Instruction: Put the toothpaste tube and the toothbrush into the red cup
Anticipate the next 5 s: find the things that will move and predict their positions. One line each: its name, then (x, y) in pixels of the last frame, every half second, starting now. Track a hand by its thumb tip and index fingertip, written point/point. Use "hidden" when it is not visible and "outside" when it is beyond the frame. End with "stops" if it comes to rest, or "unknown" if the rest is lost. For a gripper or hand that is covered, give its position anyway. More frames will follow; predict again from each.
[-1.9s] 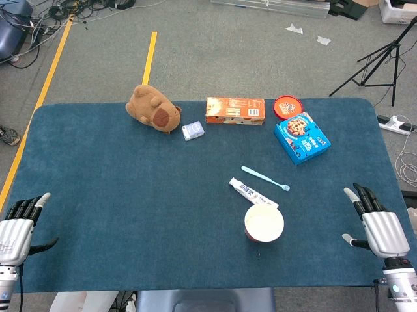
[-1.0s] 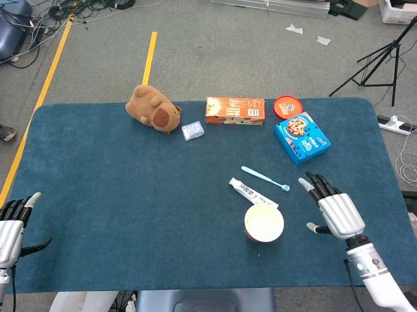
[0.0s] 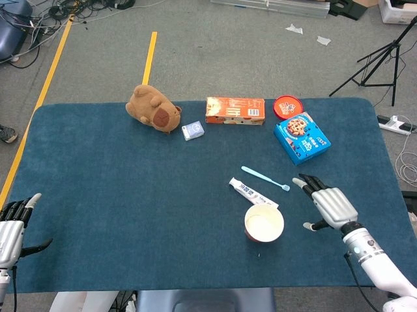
red cup with white interior: (264, 223) (264, 223) (264, 223) (264, 223) (264, 223) (261, 226) (256, 229) (250, 234) (246, 237) stops
right robot hand: (304, 224)/(293, 179) (301, 248)/(294, 203) (290, 253)/(285, 208) (281, 254)/(278, 209) (278, 255)/(276, 211) (274, 259)/(274, 214) (269, 263)/(268, 219) (264, 268)/(262, 223) (262, 270)/(258, 225) (263, 270)/(257, 224) (271, 266)/(262, 214)

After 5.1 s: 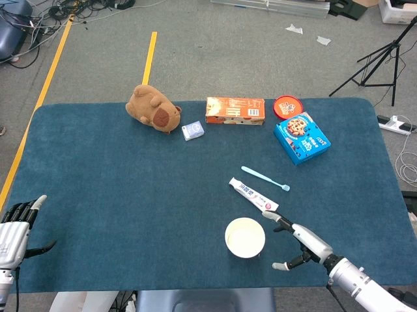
white toothpaste tube: (255, 197) (255, 197) (255, 197) (255, 197) (255, 197) (257, 193) (259, 189) stops
right robot hand: (273, 265)/(263, 213) (272, 233)/(269, 181) (262, 204)/(263, 160) (252, 196)/(252, 156) (246, 200)/(245, 161) (252, 197)/(252, 158) (255, 196)/(253, 159) (251, 200)/(242, 170) (252, 196)/(245, 177) (248, 197)/(243, 183) (246, 196)/(243, 185)

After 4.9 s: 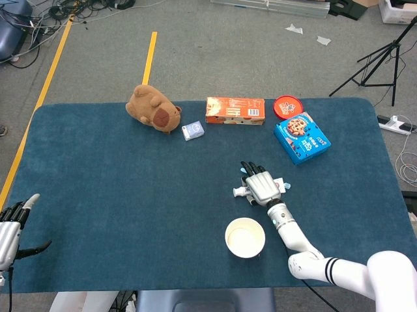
white toothpaste tube: (259, 189) (257, 189) (251, 187) (244, 182) (239, 183) (235, 193) (240, 204) (249, 216) (254, 224) (255, 229) (249, 231)
left robot hand: (51, 241)/(39, 194) (51, 241)/(39, 194) (51, 241)/(39, 194) (52, 242)/(41, 196) (53, 243)/(42, 196) (54, 243)/(43, 196) (55, 243)/(45, 197) stops
right robot hand: (247, 196)/(244, 185) (244, 195)/(242, 185) (242, 192)/(240, 181) (240, 187)/(237, 177) (237, 191)/(234, 179) (236, 202)/(232, 188) (241, 213)/(236, 198) (250, 223)/(244, 209) (256, 231)/(250, 217) (255, 234)/(250, 220) (249, 237)/(245, 224)

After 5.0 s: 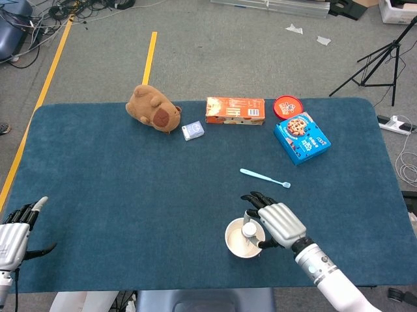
white toothpaste tube: (249, 231) (242, 233) (240, 236) (238, 237) (236, 237) (236, 238) (226, 239) (225, 240) (229, 240) stops
right robot hand: (249, 237)/(245, 224) (242, 239)/(238, 227) (240, 242)/(236, 229) (238, 242)/(234, 229) (236, 242)/(233, 229) (237, 242)/(233, 230) (239, 242)/(231, 224) (247, 243)/(237, 222) (257, 244)/(248, 222) (256, 244)/(246, 222) (254, 234)/(244, 211)

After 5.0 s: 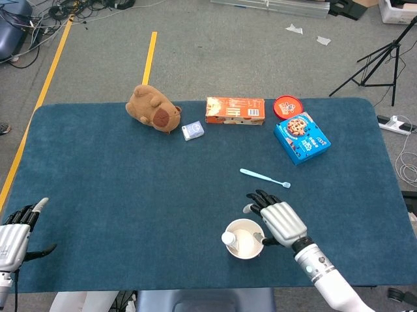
right robot hand: (254, 234)/(244, 211) (263, 210)/(256, 187) (270, 192)/(266, 169) (273, 183)/(272, 162) (271, 179)/(271, 161) (265, 181)/(267, 168) (259, 181)/(261, 169) (256, 179)/(257, 170) (259, 179)/(260, 170) (262, 179)/(263, 171) (263, 180)/(264, 171)

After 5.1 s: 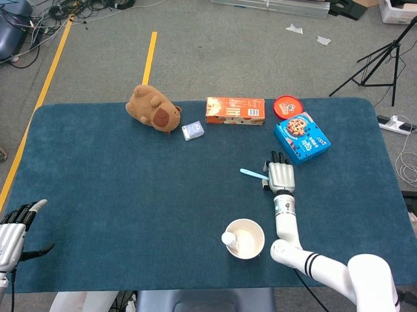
right robot hand: (263, 180)/(265, 171) (265, 180)/(265, 154) (265, 180)/(264, 153) (266, 176)/(266, 148) (263, 175)/(262, 155) (256, 178)/(256, 166) (254, 178)/(253, 169) stops

